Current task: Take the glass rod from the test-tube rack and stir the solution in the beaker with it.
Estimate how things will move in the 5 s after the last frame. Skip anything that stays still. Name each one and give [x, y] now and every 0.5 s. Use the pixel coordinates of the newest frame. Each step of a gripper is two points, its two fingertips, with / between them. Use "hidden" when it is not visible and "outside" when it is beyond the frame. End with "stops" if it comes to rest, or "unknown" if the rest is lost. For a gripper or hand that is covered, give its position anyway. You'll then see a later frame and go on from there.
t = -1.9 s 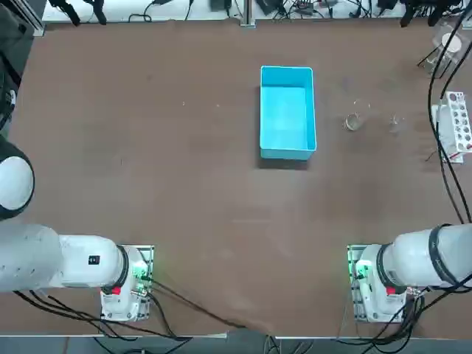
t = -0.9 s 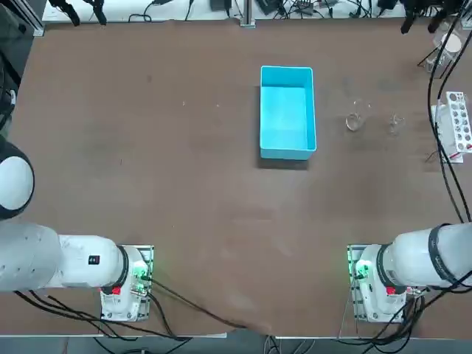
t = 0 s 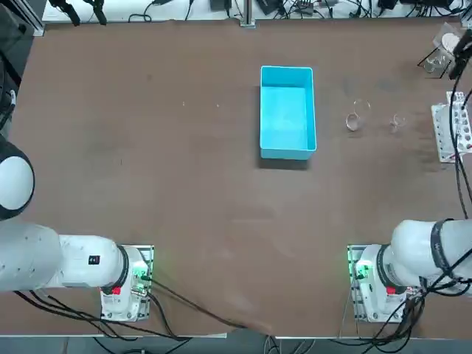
right gripper: [452, 77]/[471, 87] outside [466, 123]/[471, 138] [460, 122]/[471, 135] [456, 122]/[471, 134] [455, 123]/[469, 132] [455, 125]/[467, 131] [456, 126]/[465, 130] [457, 126]/[464, 130] [457, 125]/[464, 129] [462, 119]/[468, 124]

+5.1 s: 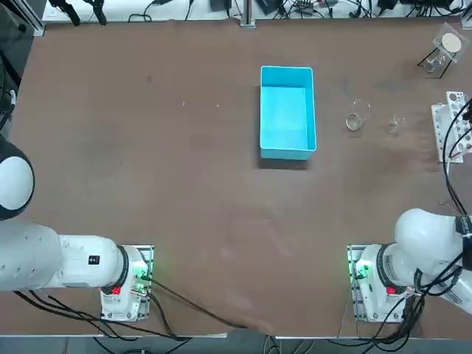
glass rod: [462, 122] [466, 117] [464, 105] [430, 81] [388, 85] [375, 95] [369, 103] [365, 108] [360, 110] stops
right gripper: [464, 118]/[470, 122] outside [468, 77]/[471, 80] [431, 69]/[437, 73] [389, 75]/[396, 78] [375, 85]/[381, 88] [369, 95]/[375, 98] [365, 99]/[371, 102] [360, 101]/[366, 104] stops

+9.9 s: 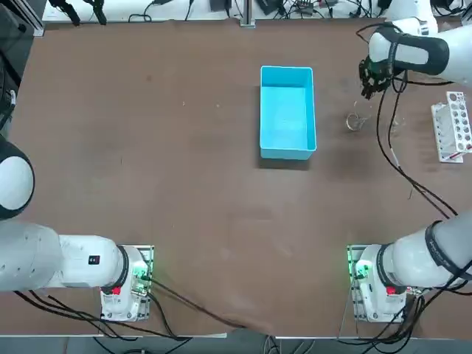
glass rod: [361, 105] [371, 100] [402, 90] [438, 84] [465, 105] [467, 113] [466, 117] [465, 121] [465, 122] [462, 123] [461, 124]
right gripper: [363, 95]/[368, 99] [371, 89]/[377, 93] [404, 78]/[411, 82] [442, 73]/[449, 76] outside outside outside outside outside [468, 115]/[471, 119] [466, 116]/[471, 120]

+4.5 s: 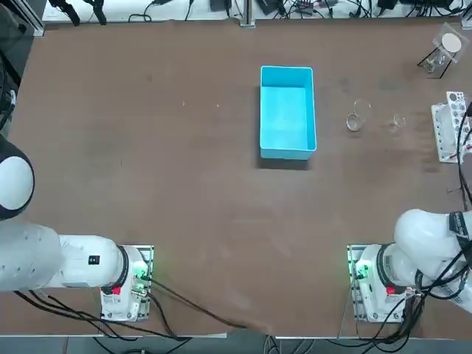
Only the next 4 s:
right gripper: [468, 115]/[471, 119] [466, 116]/[471, 120] [464, 117]/[471, 121] [462, 118]/[470, 122] [461, 113]/[471, 120] [459, 109]/[471, 119] [461, 87]/[471, 99] [442, 37]/[468, 38] [401, 20]/[428, 20]

